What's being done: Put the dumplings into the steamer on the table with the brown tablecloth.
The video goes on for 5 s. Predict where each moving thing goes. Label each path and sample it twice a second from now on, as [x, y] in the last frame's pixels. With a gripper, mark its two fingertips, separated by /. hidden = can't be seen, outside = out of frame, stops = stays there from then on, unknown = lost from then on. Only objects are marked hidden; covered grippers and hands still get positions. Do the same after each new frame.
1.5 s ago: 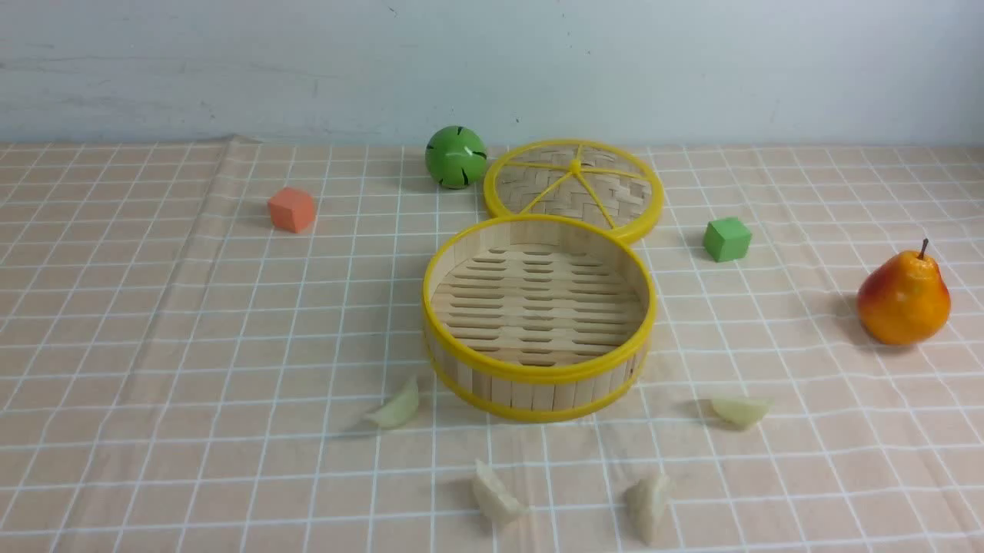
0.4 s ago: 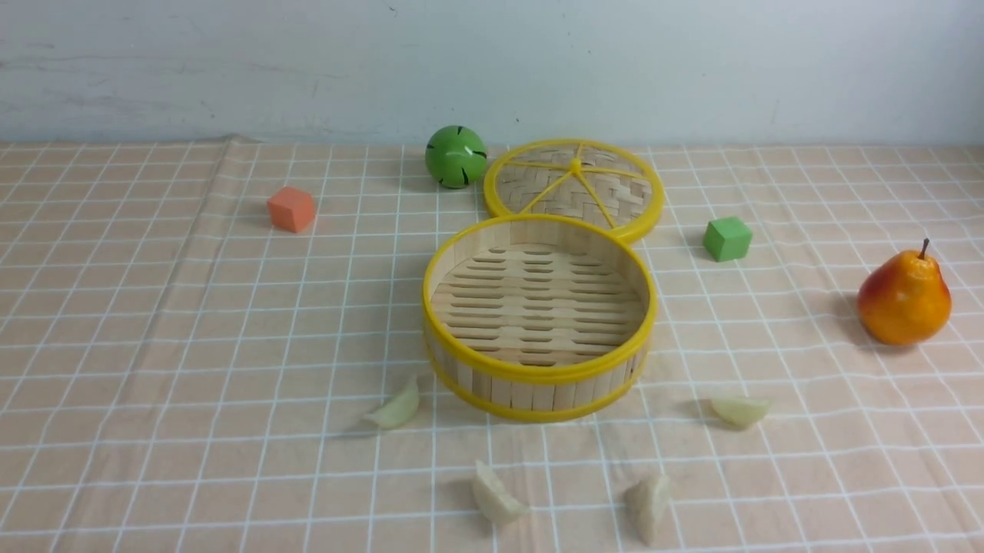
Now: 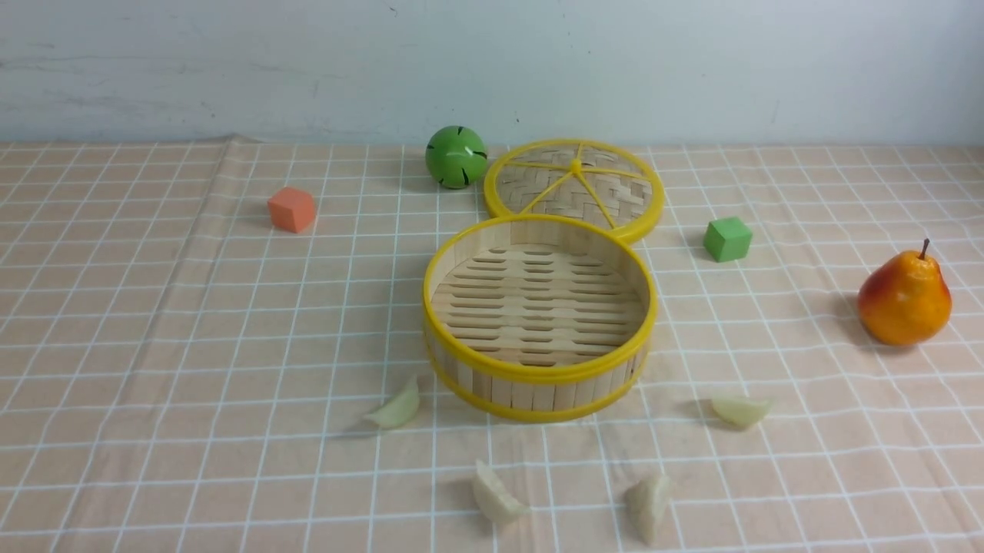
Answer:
pale green dumpling: [395, 407] [395, 407] [395, 407] [395, 407] [395, 409] [394, 410] [402, 390] [443, 283] [493, 278] stops
robot's left gripper: outside outside outside/[91, 551] [15, 467]/[15, 467] [130, 446]/[130, 446] [342, 372]/[392, 401] [382, 416]/[421, 441] [433, 286]/[460, 297] [491, 287]/[516, 292] [464, 280]/[518, 291] [424, 277]/[484, 291]
robot's right gripper: outside outside outside outside outside [767, 530]/[768, 528] [763, 533]/[765, 531] [760, 529]/[763, 525] [751, 515]/[753, 511] [746, 496]/[750, 491] [773, 425]/[778, 419]

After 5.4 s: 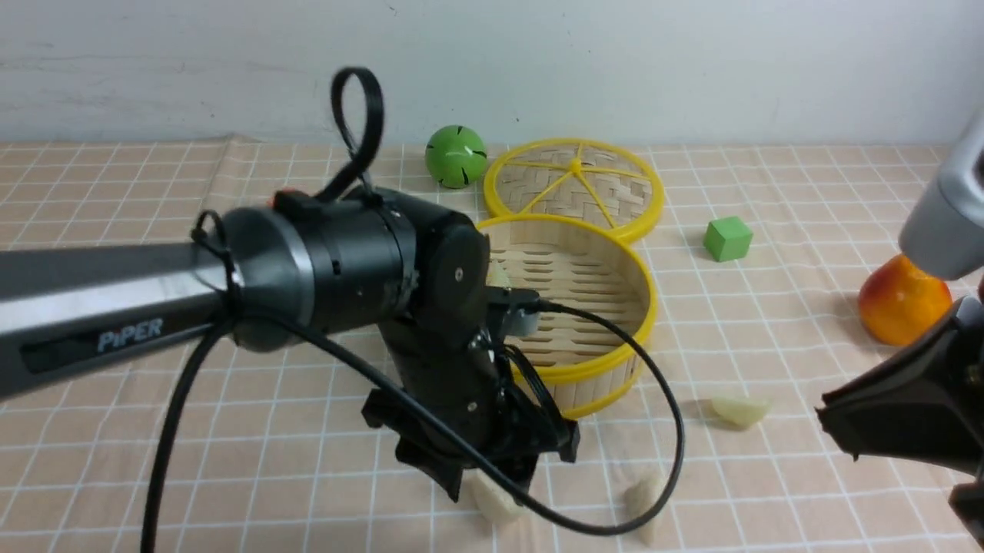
cream white dumpling: [495, 495] [486, 507] [525, 362] [540, 305] [539, 298] [541, 287] [541, 287] [541, 287] [541, 287] hidden [541, 287]
cream white dumpling: [647, 504] [647, 504] [647, 504] [647, 504] [647, 504] [647, 504] [647, 504] hidden hidden [526, 347] [521, 346]
robot's left gripper: [459, 480]/[519, 492] [473, 505]/[518, 512] [522, 356]/[553, 365] [524, 295]/[550, 301] [520, 292]/[566, 299] [484, 90]/[506, 93] [378, 17]/[378, 17] [171, 182]/[171, 182] outside outside outside
robot's right gripper: [833, 422]/[838, 414] [859, 455]/[864, 444] [859, 456]/[865, 443] [902, 486]/[912, 476] [818, 513]/[837, 503] [677, 477]/[734, 449] [616, 520]/[673, 499] [630, 504]/[654, 494] [534, 317]/[557, 308] [504, 351]/[550, 330] [716, 367]/[762, 331]

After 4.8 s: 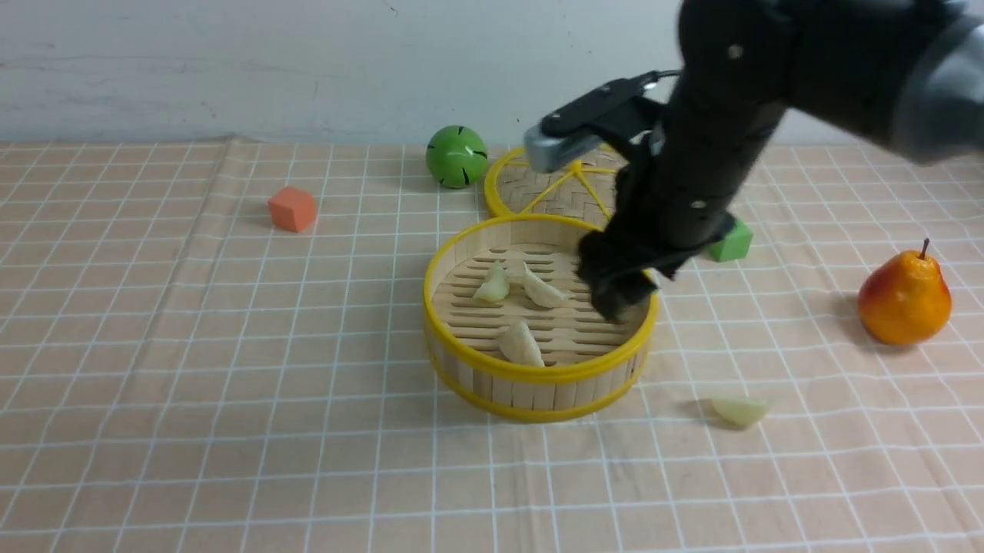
pale green dumpling: [740, 412] [743, 415] [738, 399] [665, 354] [569, 325] stops
robot's left gripper: outside outside outside outside outside [72, 542]/[75, 543] [62, 519]/[67, 521] [62, 519]/[67, 521] [62, 522]/[69, 526] [62, 527]/[71, 531] [63, 535]/[74, 541]
robot's right gripper: [599, 308]/[654, 269] [725, 405]/[767, 375] [710, 421]/[733, 403] [609, 303]/[630, 289] [542, 324]/[575, 309] [618, 151]/[647, 140] [831, 198]/[831, 198] outside outside outside outside

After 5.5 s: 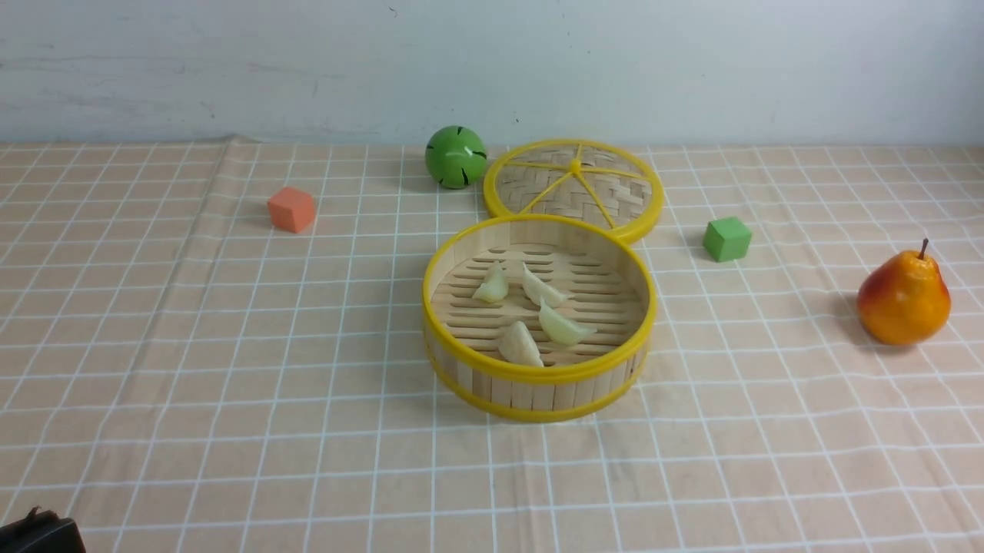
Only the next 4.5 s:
robot's left gripper: [63, 538]/[75, 544] [100, 502]/[101, 502] outside outside stops

